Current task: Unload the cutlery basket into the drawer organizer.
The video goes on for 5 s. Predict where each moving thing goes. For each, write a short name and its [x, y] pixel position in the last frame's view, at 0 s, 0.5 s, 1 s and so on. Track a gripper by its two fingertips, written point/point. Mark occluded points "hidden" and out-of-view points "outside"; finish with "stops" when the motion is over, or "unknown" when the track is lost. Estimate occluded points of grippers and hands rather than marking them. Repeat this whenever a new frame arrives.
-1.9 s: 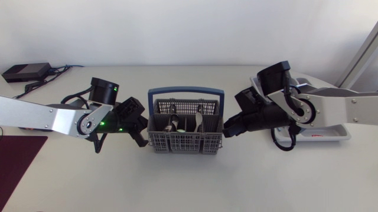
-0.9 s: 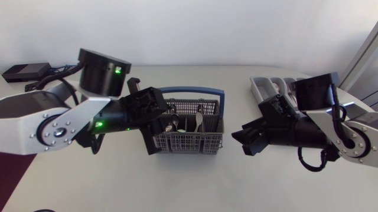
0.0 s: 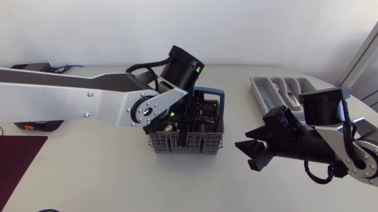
white plastic utensil: [197, 128] [197, 128] [197, 128] [197, 128] hidden [195, 121] [196, 117] [203, 115] [211, 115] [218, 115] [219, 115]
robot's left gripper: [205, 108]/[204, 118] [204, 110]/[201, 119] [200, 112]/[197, 119] [198, 114]/[196, 118] [194, 117]/[193, 118] [190, 102]/[190, 102] [188, 105]/[188, 105] [195, 95]/[195, 95] [203, 98]/[203, 98] stops
robot's right gripper: [234, 146]/[246, 136] [234, 147]/[246, 137] [233, 149]/[245, 138] [234, 147]/[245, 136] [231, 149]/[243, 137] [232, 149]/[244, 137] [241, 139]/[255, 126] [237, 132]/[253, 118] [222, 125]/[238, 111] [216, 128]/[228, 116] [213, 125]/[226, 113]

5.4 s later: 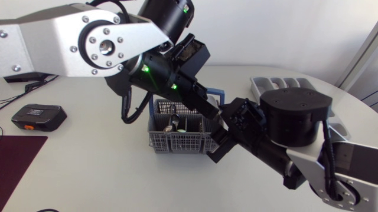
white plastic utensil: [220, 115] hidden hidden [221, 125] [247, 128] [280, 124] [300, 122] [312, 123] [318, 124] [315, 128] [314, 129]
robot's left gripper: [206, 101]/[206, 101] [206, 102]/[206, 102] [206, 99]/[212, 104] [197, 79]/[210, 87] [183, 74]/[196, 84] [171, 98]/[180, 112] [170, 102]/[177, 118] [172, 106]/[178, 122] [173, 112]/[179, 128] [173, 113]/[179, 129] [178, 125]/[181, 142]
robot's right gripper: [208, 119]/[220, 108] [211, 114]/[214, 111] [211, 115]/[213, 113] [215, 125]/[217, 123] [239, 128]/[240, 126] [271, 124]/[272, 123] [301, 120]/[301, 119] [310, 125]/[310, 124] [313, 129]/[313, 128] [314, 124]/[316, 112] [306, 132]/[311, 116]

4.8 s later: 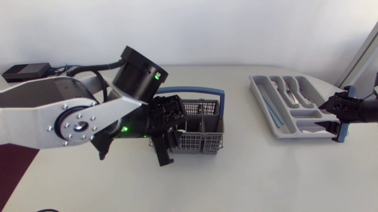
light green plastic spoon: [182, 136] hidden hidden hidden hidden hidden hidden [189, 106] [210, 111] [221, 111] hidden
robot's left gripper: [176, 118]/[181, 134] [179, 117]/[181, 133] [182, 122]/[182, 137] [180, 120]/[180, 133] [182, 122]/[182, 131] [181, 126]/[181, 127] [177, 110]/[177, 110] [180, 94]/[181, 95] [205, 100]/[205, 100] [214, 101]/[215, 101] [211, 101]/[211, 101]
robot's right gripper: [313, 125]/[318, 110] [292, 141]/[297, 124] [277, 145]/[283, 127] [272, 151]/[278, 132] [270, 151]/[276, 132] [268, 154]/[274, 135] [264, 152]/[271, 133] [254, 147]/[264, 126] [233, 140]/[248, 119] [217, 126]/[231, 110] [214, 115]/[222, 107]

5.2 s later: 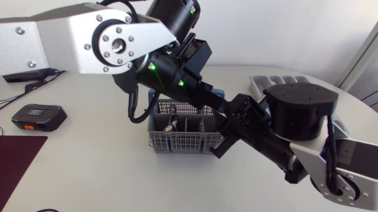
light green plastic spoon: hidden hidden [220, 117] [226, 123] [256, 124] [290, 124] [298, 126] [307, 128] [315, 130] stops
robot's left gripper: [212, 102]/[212, 103] [211, 102]/[212, 102] [209, 101]/[216, 105] [188, 68]/[208, 74] [165, 73]/[183, 83] [159, 85]/[173, 97] [161, 93]/[174, 107] [163, 100]/[174, 116] [165, 102]/[177, 118] [166, 101]/[177, 118] [168, 103]/[177, 121]
robot's right gripper: [213, 111]/[219, 105] [215, 108]/[216, 107] [213, 109]/[214, 108] [215, 120]/[216, 119] [250, 129]/[251, 128] [281, 124]/[281, 123] [302, 120]/[302, 119] [309, 122]/[309, 121] [309, 132]/[309, 131] [311, 133]/[310, 128] [314, 122]/[317, 101]

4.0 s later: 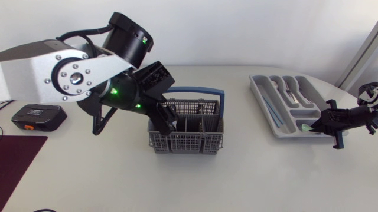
robot's left gripper: [165, 102]/[177, 118] [166, 101]/[177, 118] [168, 103]/[177, 121] [168, 109]/[177, 123] [166, 104]/[174, 113] [167, 109]/[175, 118] [167, 109]/[175, 118] [169, 110]/[175, 117] [172, 115]/[174, 117] stops
robot's right gripper: [309, 132]/[309, 131] [311, 133]/[310, 128] [314, 122]/[317, 101] [287, 140]/[293, 119] [275, 150]/[283, 129] [271, 154]/[278, 132] [269, 155]/[277, 133] [269, 157]/[276, 135] [268, 160]/[275, 138] [267, 161]/[275, 139] [264, 162]/[271, 139]

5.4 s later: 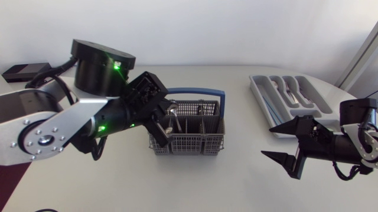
metal spoon: [176, 118] [187, 113] [199, 107] [210, 101] [210, 102] [210, 102] [209, 102] [209, 103] [208, 106] [207, 118] [244, 123]
robot's left gripper: [171, 104]/[171, 104] [169, 84]/[169, 84] [192, 86]/[192, 86] [199, 87]/[199, 87] [202, 87]/[202, 87] [200, 87]/[200, 88] [198, 89]/[198, 89] [197, 90]/[197, 90] [197, 90]/[198, 90] [186, 80]/[205, 87] [147, 57]/[171, 64]
robot's right gripper: [260, 153]/[269, 131] [255, 134]/[271, 112] [235, 130]/[254, 107] [209, 115]/[226, 97] [202, 105]/[210, 97] [204, 102]/[207, 99] [204, 102]/[205, 101] [204, 103]/[204, 103] [205, 104]/[205, 104] [199, 117]/[199, 117] [237, 121]/[237, 121]

